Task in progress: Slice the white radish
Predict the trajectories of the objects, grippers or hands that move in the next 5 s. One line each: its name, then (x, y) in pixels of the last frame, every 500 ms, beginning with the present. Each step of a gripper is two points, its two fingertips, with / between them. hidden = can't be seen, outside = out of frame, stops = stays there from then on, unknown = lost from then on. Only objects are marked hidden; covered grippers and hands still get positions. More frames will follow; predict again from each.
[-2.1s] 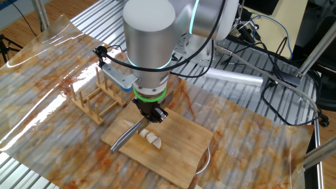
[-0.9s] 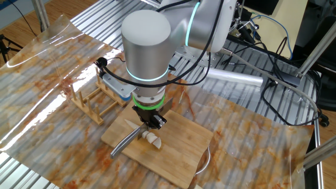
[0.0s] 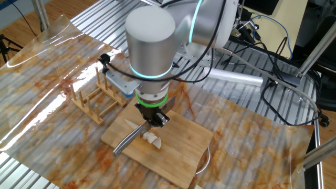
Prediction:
steel cleaver knife: (147, 125) (146, 118) (143, 117) (142, 117) (141, 121) (141, 124) (141, 124) (142, 124) (143, 123) (143, 117) (142, 114)
gripper: (153, 124)/(153, 124) (152, 119)/(152, 119) (149, 117)/(148, 117) (147, 118)/(147, 117) (147, 123)/(147, 123) (147, 125)/(146, 125) (147, 125)/(147, 125) (149, 125)/(148, 125) (149, 125)/(149, 124) (150, 117)/(150, 117) (148, 115)/(148, 115)

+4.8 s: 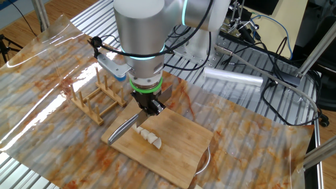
steel cleaver knife: (143, 114) (141, 114) (139, 117) (139, 120) (139, 120) (140, 120) (141, 120) (142, 119) (142, 118) (138, 114) (136, 113)
gripper: (150, 115)/(149, 115) (147, 115)/(147, 115) (145, 117)/(145, 117) (145, 122)/(145, 122) (145, 122)/(145, 122) (146, 122)/(145, 122) (147, 122)/(146, 122) (149, 123)/(148, 122) (148, 119)/(147, 119) (145, 114)/(144, 113) (142, 114)/(142, 114)

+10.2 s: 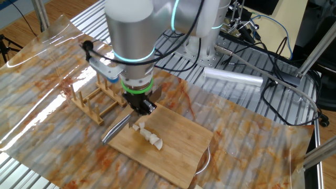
steel cleaver knife: (135, 113) (130, 105) (119, 99) (103, 92) (94, 90) (91, 88) (88, 90) (86, 93) stops
gripper: (141, 115)/(140, 115) (137, 106)/(136, 106) (125, 99)/(124, 99) (110, 92)/(110, 91) (101, 90)/(100, 89) (98, 90)/(98, 90) (95, 93)/(94, 93) (93, 95)/(92, 95) stops

